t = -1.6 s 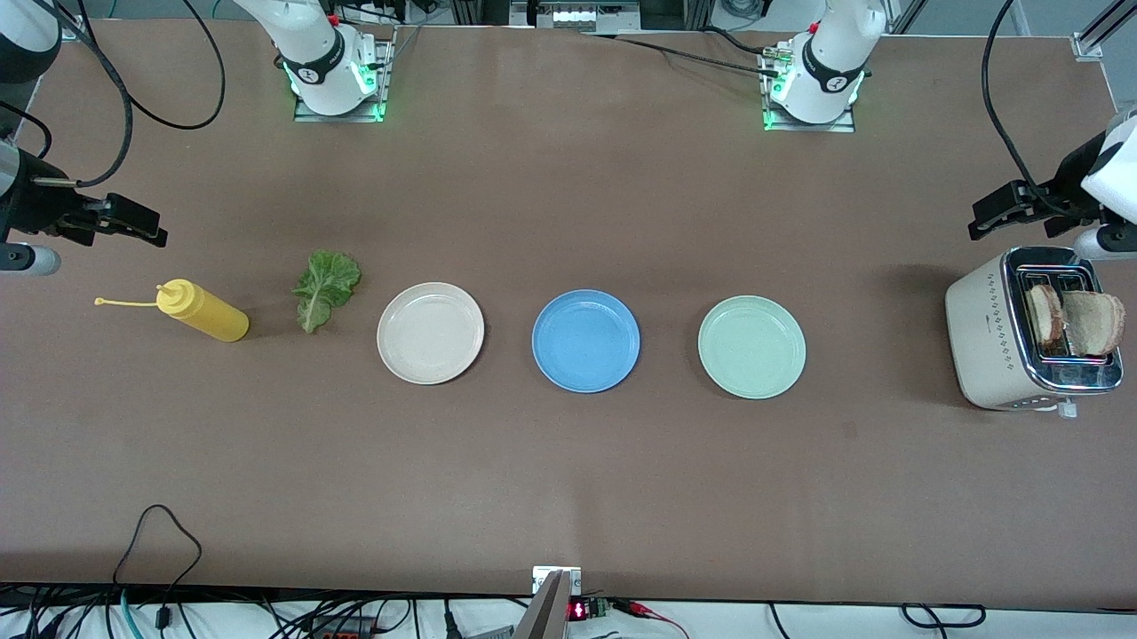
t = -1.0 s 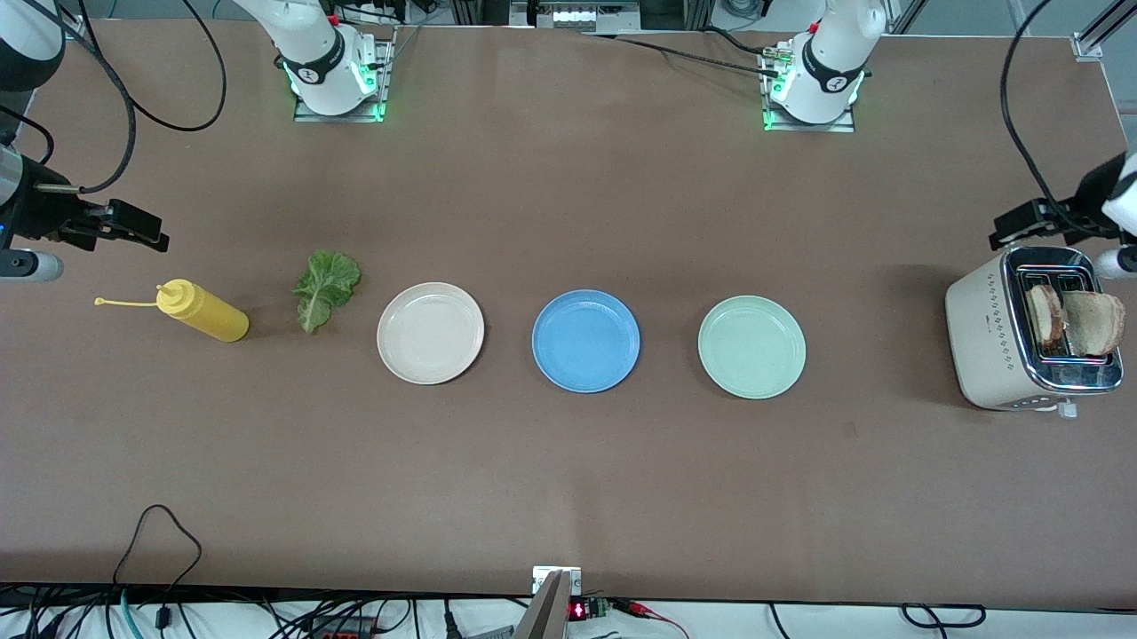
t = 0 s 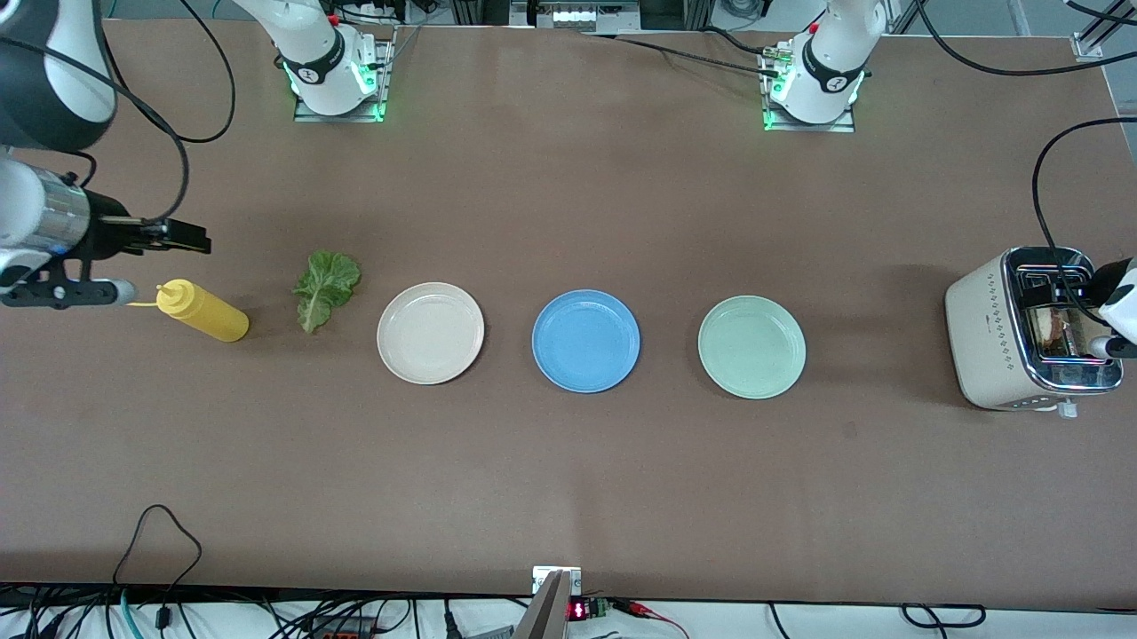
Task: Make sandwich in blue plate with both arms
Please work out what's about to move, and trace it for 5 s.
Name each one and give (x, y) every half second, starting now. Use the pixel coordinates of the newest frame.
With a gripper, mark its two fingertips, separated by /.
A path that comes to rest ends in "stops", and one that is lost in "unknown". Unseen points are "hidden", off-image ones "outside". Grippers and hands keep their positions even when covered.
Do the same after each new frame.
bread slice: (1045, 323) (1046, 321) (1033, 319) (1004, 319) (975, 318) (839, 338) (684, 359) (611, 351) (572, 335) (575, 335) (590, 341)
green lettuce leaf: (325, 289) (325, 289) (326, 289) (327, 287) (328, 286) (329, 290) (323, 296) (319, 296) (327, 295) (331, 294) (361, 295)
robot's left gripper: (1026, 300)/(1084, 299) (1030, 300)/(1058, 300) (1047, 296)/(1061, 296) (1056, 299)/(1062, 298) (1078, 282)/(1084, 283) (843, 317)/(848, 318) (692, 335)/(695, 336) (612, 324)/(616, 325) (579, 312)/(583, 312) (576, 315)/(591, 315) (615, 343)/(653, 345)
robot's right gripper: (143, 249)/(206, 248) (213, 289)/(267, 286) (261, 298)/(309, 295) (279, 311)/(324, 308) (296, 309)/(319, 308) (306, 314)/(308, 314) (293, 321)/(295, 321) (294, 319)/(296, 319) (301, 319)/(303, 319) (302, 319)/(305, 319) (331, 314)/(333, 314)

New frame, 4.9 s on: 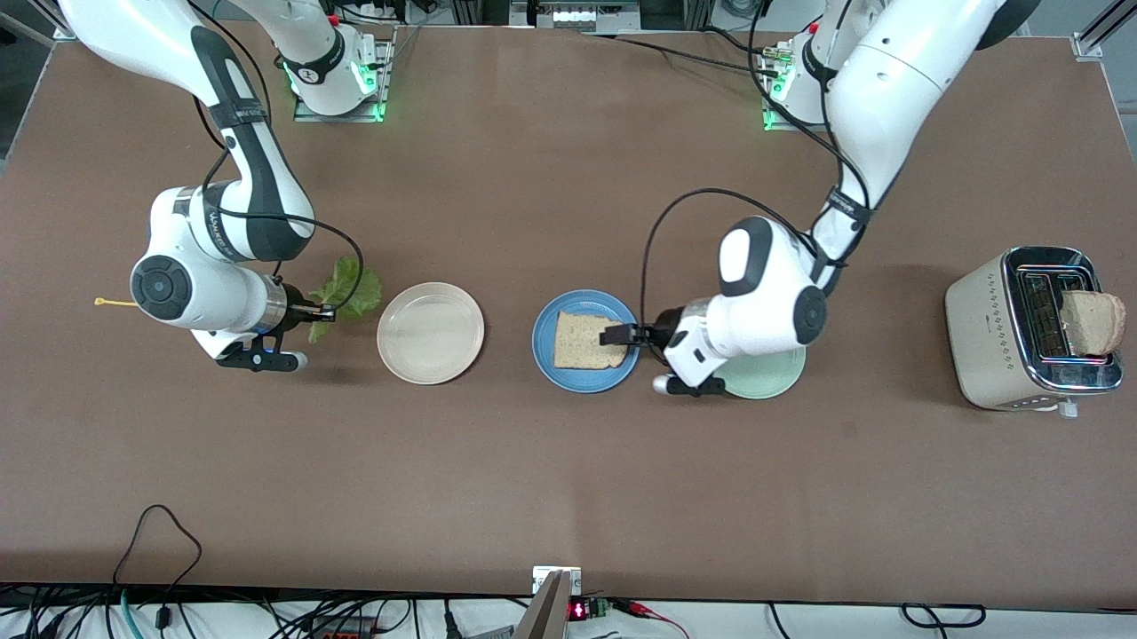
green lettuce leaf: (346, 293) (439, 304) (531, 315) (573, 325) (585, 336) stops
robot's left gripper: (602, 338)/(640, 340) (743, 357)/(781, 358) (912, 353)/(969, 356) (984, 342)/(1052, 342) (977, 324)/(1050, 325) (988, 320)/(1063, 319) (977, 275)/(1052, 272) (966, 259)/(1038, 256) stops
robot's right gripper: (321, 316)/(324, 316) (407, 312)/(409, 313) (507, 321)/(509, 323) (534, 330)/(535, 332) (549, 334)/(552, 338) (542, 322)/(560, 348) (494, 321)/(526, 356) (362, 293)/(410, 315) (214, 247)/(273, 240) (72, 225)/(128, 192) (68, 256)/(112, 213)

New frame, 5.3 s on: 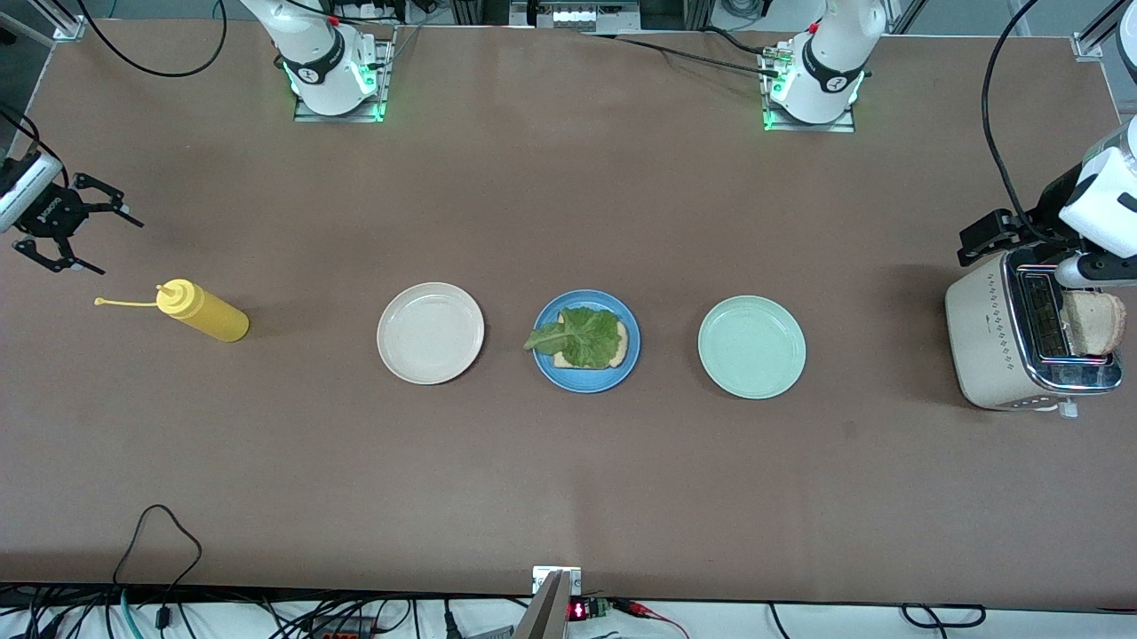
yellow squeeze bottle: (202, 311) (202, 311) (203, 311) (210, 311) (210, 311) (211, 316) (219, 334) (246, 336) (307, 327) (401, 309) (481, 291)
robot's left gripper: (963, 259)/(1035, 256) (962, 258)/(1033, 255) (960, 257)/(1032, 254) (960, 257)/(1031, 253) (959, 257)/(1030, 253) (958, 257)/(1029, 253) (985, 269)/(1053, 262) (1101, 289)/outside (1111, 308)/outside (1091, 310)/(1131, 317) (1089, 309)/(1121, 315)
robot's right gripper: (103, 271)/(138, 227) (136, 282)/(166, 241) (190, 315)/(215, 275) (203, 335)/(228, 295) (212, 344)/(236, 303) (222, 348)/(245, 309) (234, 360)/(251, 331) (244, 376)/(260, 343) (300, 353)/(318, 319) (375, 322)/(396, 292) (455, 304)/(471, 279)

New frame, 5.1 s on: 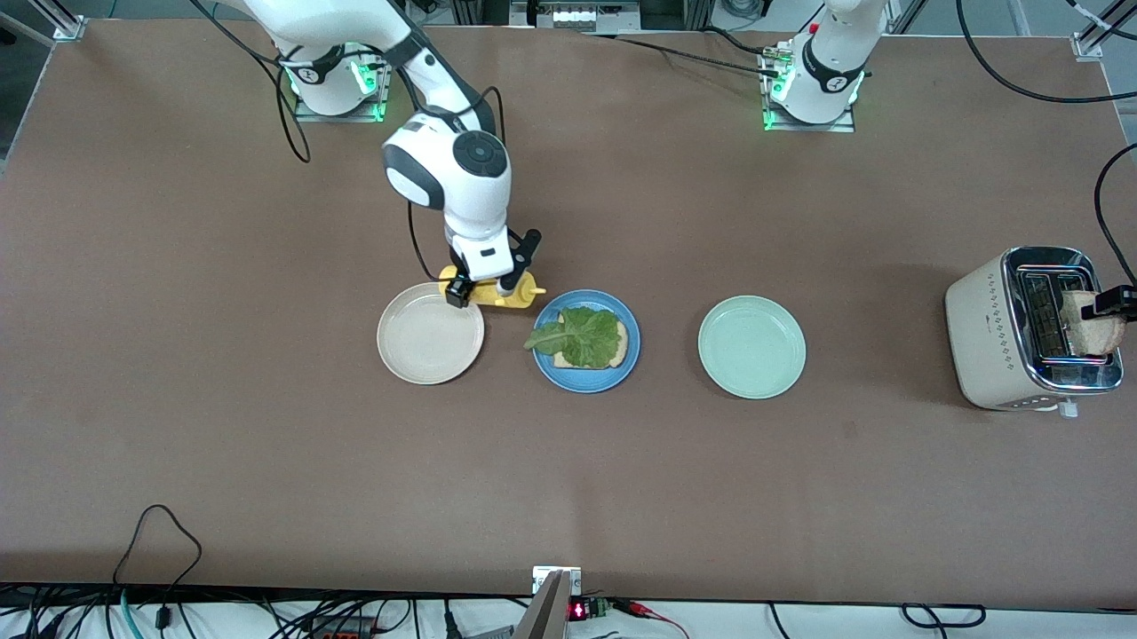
bread slice: (1089, 323) (1088, 323) (1094, 321) (1088, 309) (872, 313) (664, 319) (596, 331) (563, 329) (572, 330) (571, 329) (581, 328)
yellow squeeze bottle: (490, 289) (504, 305) (499, 318) (430, 334) (306, 312) (224, 288) (198, 272) (203, 276) (218, 291) (214, 296) (204, 296)
robot's left gripper: (1090, 310)/(1119, 314) (1097, 312)/(1105, 313) (1118, 310)/(1124, 311) outside (892, 304)/(898, 307) (671, 311)/(677, 312) (585, 326)/(591, 325) (565, 321)/(569, 321) (577, 320)/(582, 320) (577, 320)/(581, 320) (587, 320)/(591, 320)
robot's right gripper: (460, 305)/(475, 280) (476, 324)/(489, 299) (467, 335)/(480, 310) (386, 349)/(406, 321) (279, 333)/(297, 299) (224, 320)/(234, 284) (213, 300)/(216, 266) (231, 297)/(230, 265) (246, 314)/(245, 284) (242, 319)/(243, 288) (229, 320)/(231, 290)

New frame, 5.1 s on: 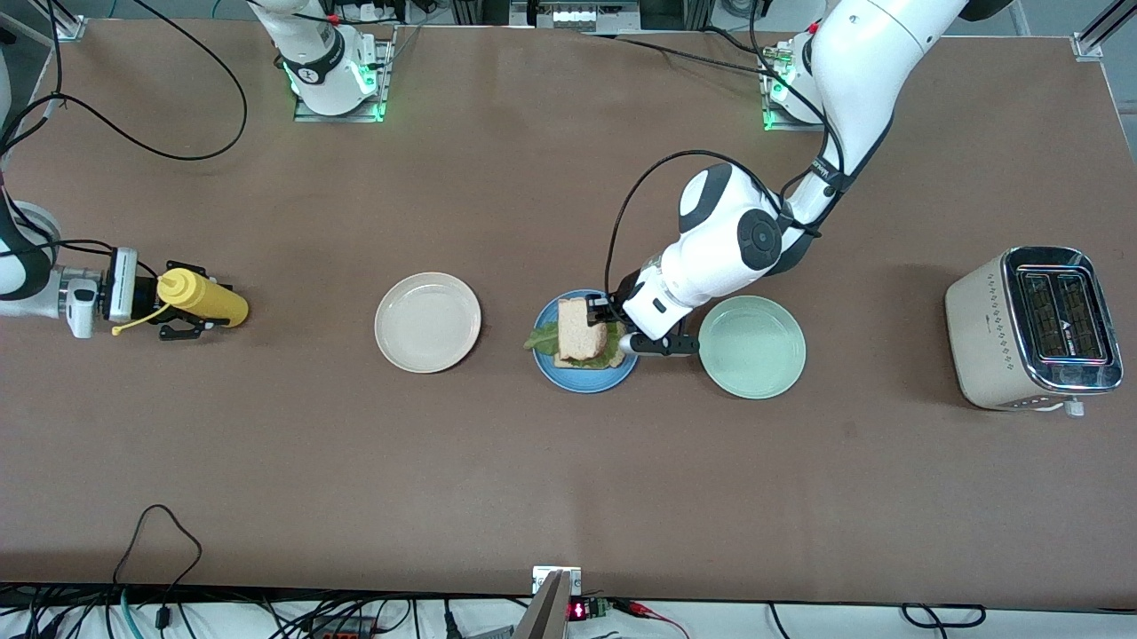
bread slice: (583, 328) (583, 330) (588, 331) (596, 333) (602, 335) stops
robot's left gripper: (588, 319)/(592, 320) (589, 320)/(593, 320) (590, 326)/(615, 326) (599, 326)/(628, 327) (601, 333)/(640, 335) (611, 344)/(651, 347) (663, 359)/(708, 362) (820, 363)/(878, 367) (953, 325)/(1024, 322) (963, 254)/(1037, 250) (957, 229)/(1030, 225)
robot's right gripper: (229, 320)/(231, 290) (231, 324)/(233, 287) (203, 337)/(209, 292) (174, 346)/(184, 299) (123, 352)/(140, 303) (60, 354)/(87, 299) (70, 320)/(119, 262) (124, 287)/(189, 253) (128, 258)/(195, 244) (105, 235)/(176, 224) (102, 231)/(172, 221)

